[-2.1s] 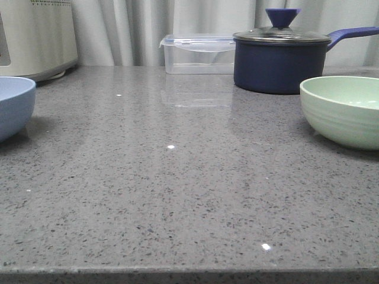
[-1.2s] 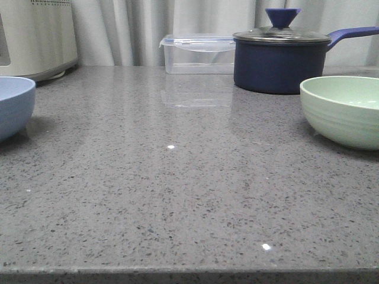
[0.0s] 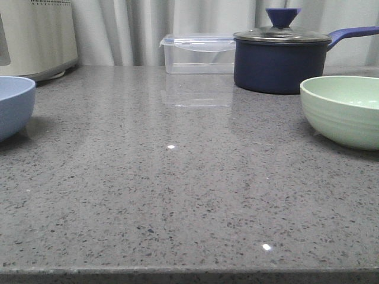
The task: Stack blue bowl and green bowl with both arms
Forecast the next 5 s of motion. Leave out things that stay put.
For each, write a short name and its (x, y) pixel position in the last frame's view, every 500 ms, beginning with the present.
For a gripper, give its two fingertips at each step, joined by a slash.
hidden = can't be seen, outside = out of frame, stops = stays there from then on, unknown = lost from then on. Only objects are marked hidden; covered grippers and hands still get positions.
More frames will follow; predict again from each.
green bowl: (346, 112) (346, 112) (346, 112) (346, 111) (345, 110) (345, 108) (304, 101) (201, 86) (172, 107) (172, 109) (172, 111)
robot's right gripper: outside outside outside outside outside outside outside (247, 78)/(249, 78) (216, 94)/(221, 95) (212, 55)/(230, 58) (256, 72)/(256, 72)

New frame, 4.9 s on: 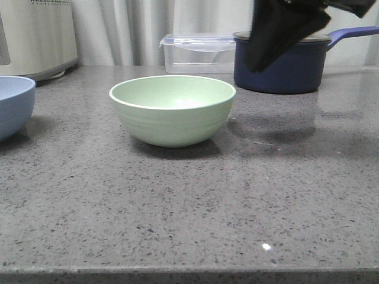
blue bowl: (13, 106) (13, 106) (13, 106) (13, 106) (13, 106) (13, 106) (13, 106) (13, 106) (13, 106) (14, 101) (73, 79)
robot's right gripper: (249, 60)/(254, 60) (264, 109)/(264, 109) (242, 125)/(242, 125) (238, 121)/(238, 121) (237, 119)/(237, 119) stops

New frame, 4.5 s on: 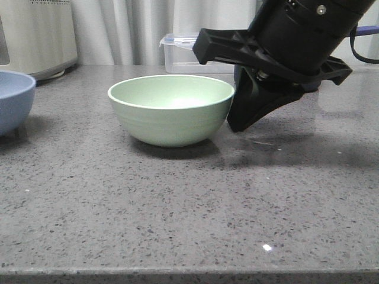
blue bowl: (14, 101) (73, 79) (133, 57) (164, 57) (170, 76) (170, 84) stops
robot's left gripper: outside outside (111, 2)/(113, 1) (143, 26)/(144, 25) (138, 27)/(150, 24) (132, 25)/(151, 20) outside outside outside outside outside
robot's right gripper: (236, 118)/(236, 118) (236, 118)/(236, 118) (236, 118)/(236, 118) (236, 118)/(236, 118) (236, 118)/(236, 118) (237, 118)/(237, 118) (290, 84)/(290, 84) outside outside outside outside

